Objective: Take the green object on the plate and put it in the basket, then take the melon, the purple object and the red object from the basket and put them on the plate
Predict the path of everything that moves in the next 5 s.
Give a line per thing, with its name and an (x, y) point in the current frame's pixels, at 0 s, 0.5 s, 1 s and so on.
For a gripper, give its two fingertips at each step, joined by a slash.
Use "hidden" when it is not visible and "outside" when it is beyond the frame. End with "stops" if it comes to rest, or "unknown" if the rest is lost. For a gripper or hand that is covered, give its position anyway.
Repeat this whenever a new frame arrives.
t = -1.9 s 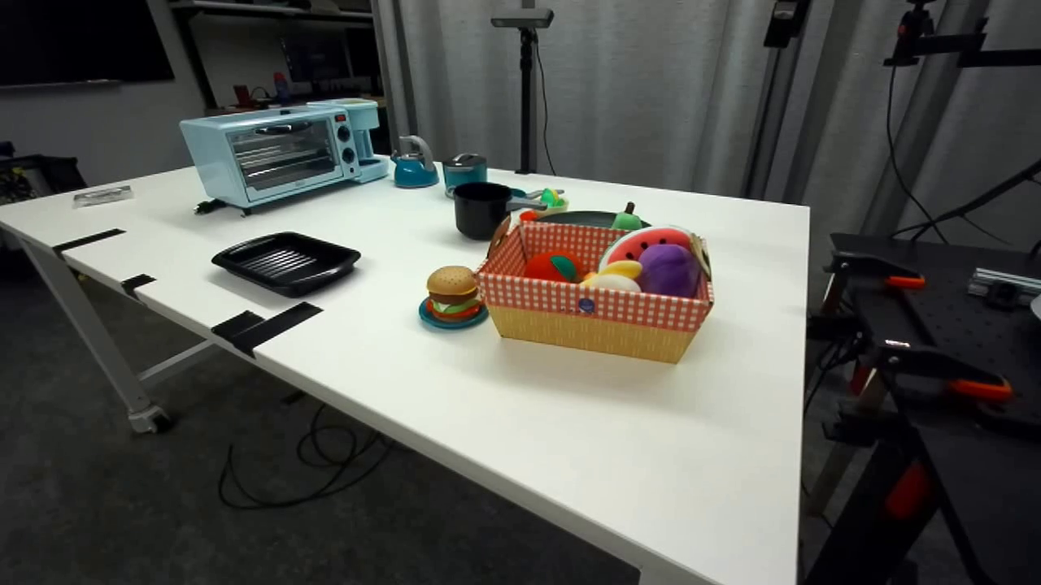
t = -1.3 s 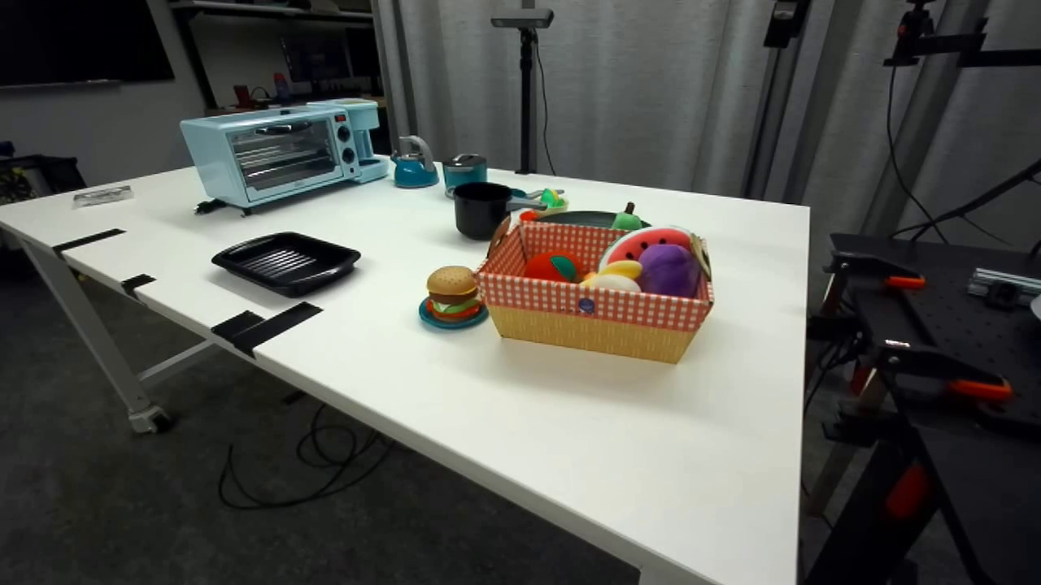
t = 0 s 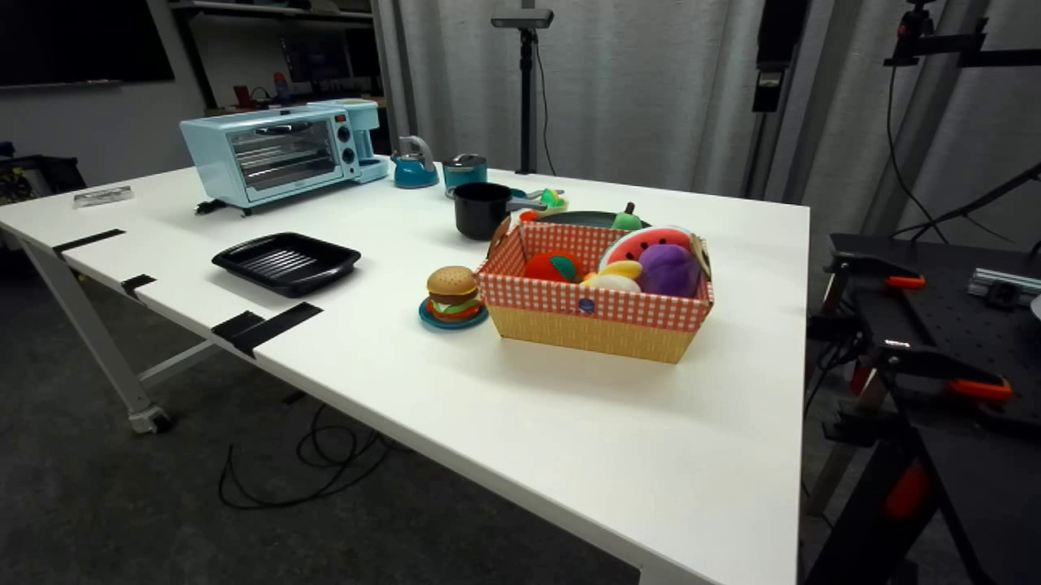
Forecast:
green plush pear: (628, 229) (628, 229) (628, 229) (628, 229) (628, 229) (628, 229) (629, 229) (628, 222) (613, 211) (589, 201) (593, 220)
gripper: (768, 90)/(764, 109) (709, 132)/(703, 157) (665, 165)/(654, 193) (626, 172)/(609, 200) (627, 192)/(608, 221) (645, 208)/(625, 239) (645, 238)/(635, 255) (637, 231)/(633, 238) (611, 194)/(606, 201) (579, 189)/(574, 196) (602, 235)/(599, 243)

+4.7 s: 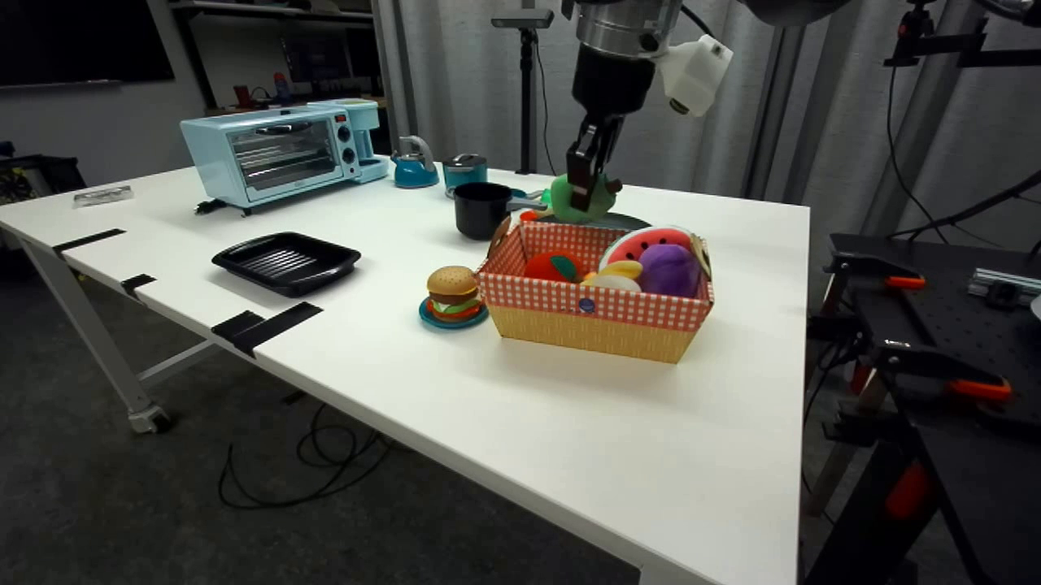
green plush pear: (581, 198) (599, 231) (606, 260) (541, 264) (522, 267) stops
plush watermelon slice: (649, 255) (649, 255) (649, 255) (649, 255) (649, 255) (649, 256) (649, 257) (646, 252) (610, 213) (589, 176) (590, 194)
gripper: (583, 199)/(578, 206) (609, 249)/(607, 258) (617, 249)/(613, 279) (612, 229)/(607, 268) (623, 221)/(616, 259) (642, 223)/(633, 258) (644, 240)/(640, 257) (639, 244)/(638, 247) (607, 207)/(606, 209) (586, 169)/(585, 171) (592, 162)/(590, 164)

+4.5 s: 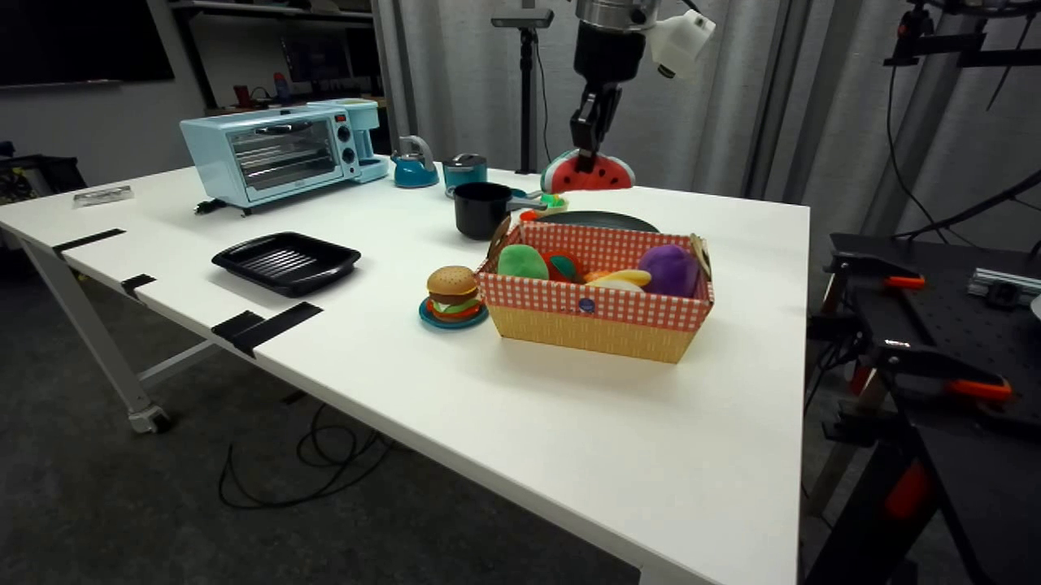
plush watermelon slice: (587, 174) (590, 196) (594, 215) (605, 219) (615, 223) stops
gripper: (586, 168)/(585, 170) (592, 162)/(591, 164) (603, 165)/(591, 182) (602, 159)/(583, 188) (615, 164)/(596, 196) (651, 163)/(634, 198) (674, 178)/(654, 213) (693, 202)/(676, 235) (693, 221)/(682, 256) (673, 233)/(664, 267) (675, 248)/(666, 283)

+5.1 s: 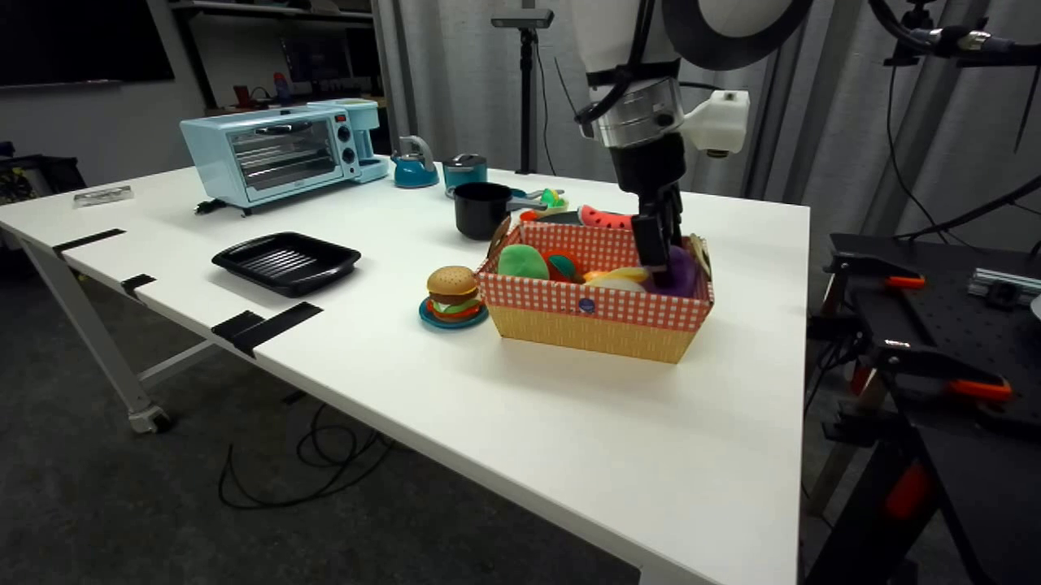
purple plush fruit: (667, 273) (663, 272) (636, 250) (605, 202) (574, 153) (589, 162) (577, 194) (552, 224) (547, 228) stops
gripper: (675, 252)/(667, 284) (670, 265)/(666, 280) (643, 245)/(640, 253) (603, 181)/(598, 188) (581, 148)/(576, 155) (601, 151)/(594, 161) (614, 153)/(596, 180) (615, 156)/(596, 187) (622, 174)/(604, 205) (636, 193)/(617, 225) (648, 210)/(617, 240)

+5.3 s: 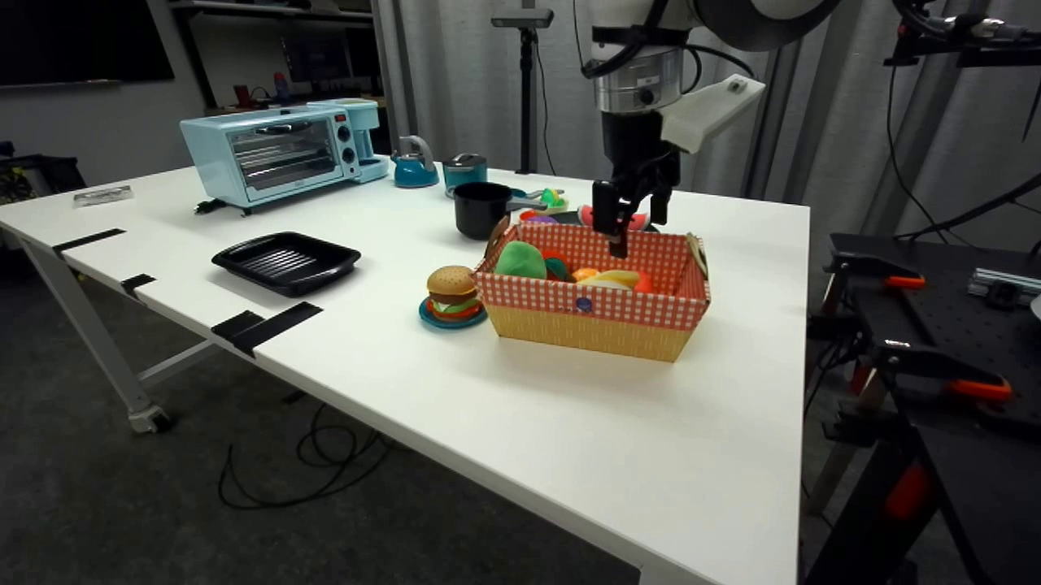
red plush strawberry: (636, 288) (636, 288) (632, 287) (629, 286) (624, 277) (625, 255) (627, 226) (629, 196) (629, 174) hidden hidden
gripper: (657, 224)/(621, 255) (660, 246)/(621, 278) (652, 262)/(610, 292) (634, 288)/(611, 304) (624, 281)/(614, 287) (626, 269)/(617, 275) (615, 191)/(605, 196) (619, 162)/(610, 167) (635, 178)/(615, 192) (645, 177)/(608, 206) (643, 179)/(607, 209)

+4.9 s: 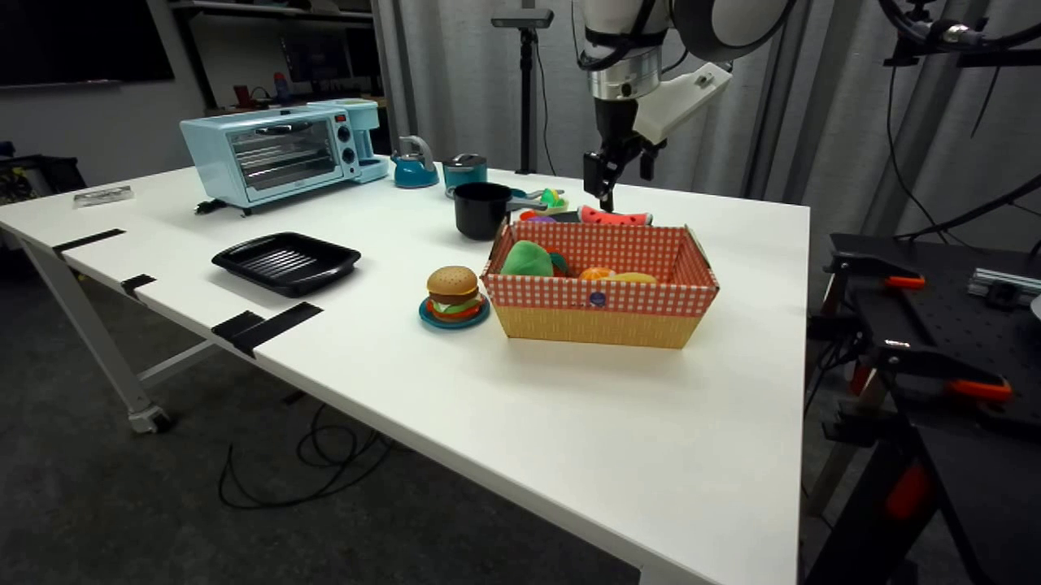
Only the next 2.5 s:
gripper: (644, 179)/(608, 209) (645, 177)/(609, 207) (674, 138)/(636, 165) (716, 104)/(684, 116) (764, 104)/(744, 115) (808, 96)/(802, 112)

